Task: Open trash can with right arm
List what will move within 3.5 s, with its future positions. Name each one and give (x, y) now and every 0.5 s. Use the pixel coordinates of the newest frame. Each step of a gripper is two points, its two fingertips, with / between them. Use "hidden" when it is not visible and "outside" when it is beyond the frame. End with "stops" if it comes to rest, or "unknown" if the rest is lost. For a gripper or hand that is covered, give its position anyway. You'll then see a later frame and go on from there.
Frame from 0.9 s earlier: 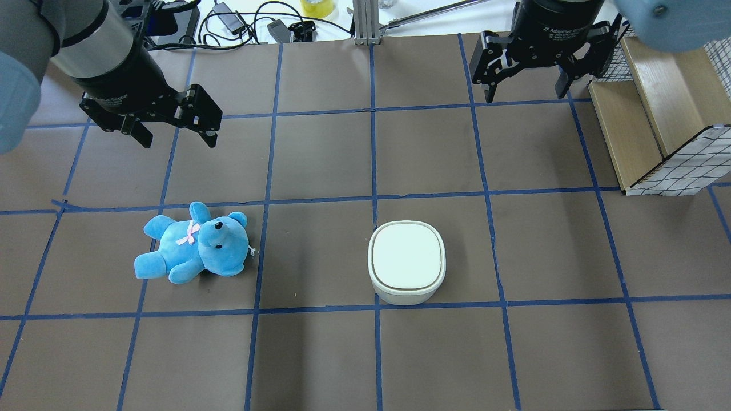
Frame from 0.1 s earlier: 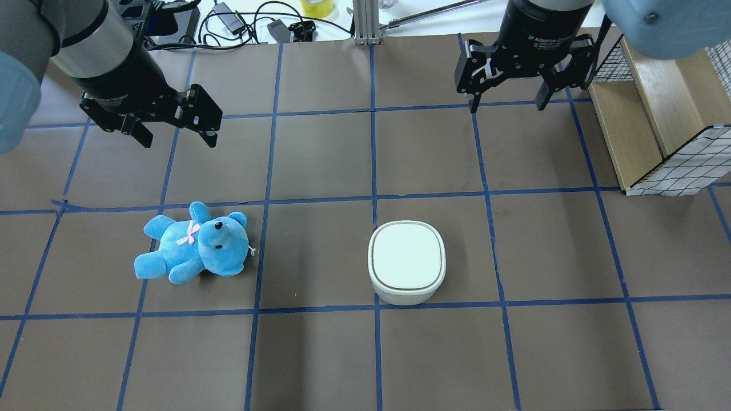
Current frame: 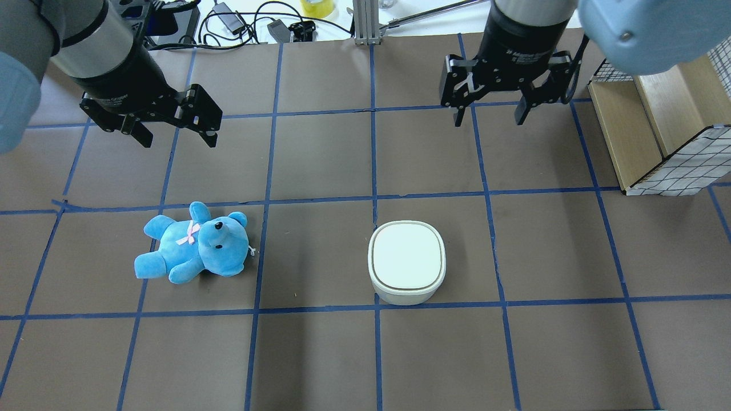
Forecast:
white trash can lid: (407, 255) (407, 255) (407, 255) (407, 255) (404, 254) (395, 248) stops
robot's right gripper: (458, 121)/(518, 120) (421, 192)/(439, 193) (413, 243)/(414, 243) (411, 259)/(411, 259) (409, 254)/(410, 254) (381, 196)/(420, 198) (429, 118)/(489, 119) (487, 96)/(550, 90)

